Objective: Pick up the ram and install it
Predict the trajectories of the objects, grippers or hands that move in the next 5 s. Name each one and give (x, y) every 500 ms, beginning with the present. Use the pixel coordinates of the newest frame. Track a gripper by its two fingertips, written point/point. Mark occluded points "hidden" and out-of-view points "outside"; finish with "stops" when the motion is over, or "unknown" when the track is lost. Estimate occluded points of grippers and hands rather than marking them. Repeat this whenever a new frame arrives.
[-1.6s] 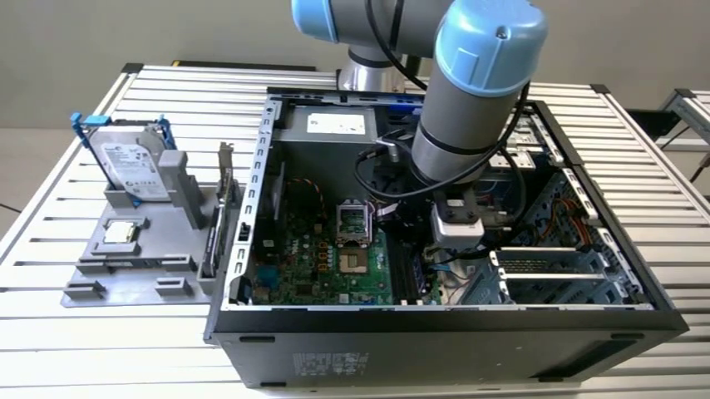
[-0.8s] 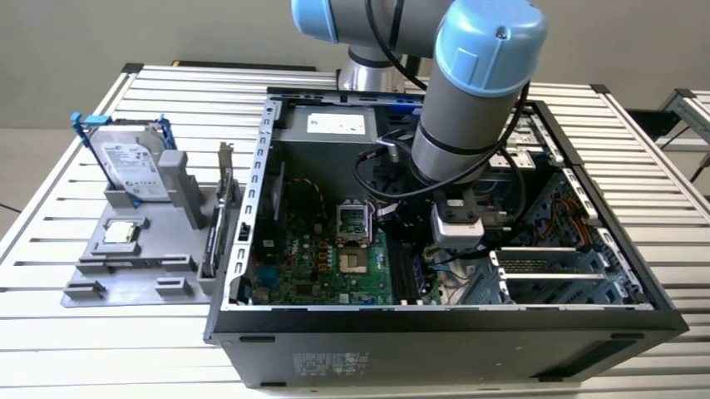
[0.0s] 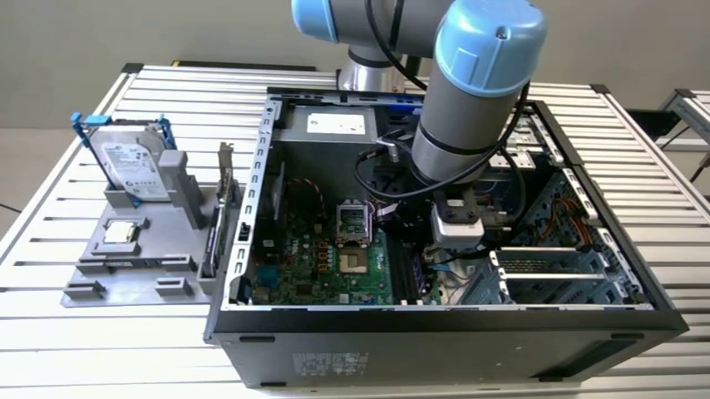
gripper: (414, 253)/(414, 253) (414, 253)/(414, 253) (413, 253)/(413, 253) (413, 253)/(413, 253) (412, 255)/(412, 255) (412, 255)/(412, 255) (384, 250)/(443, 250) (385, 247)/(445, 247) (387, 238)/(449, 239) (388, 233)/(451, 234) (418, 239)/(418, 239)

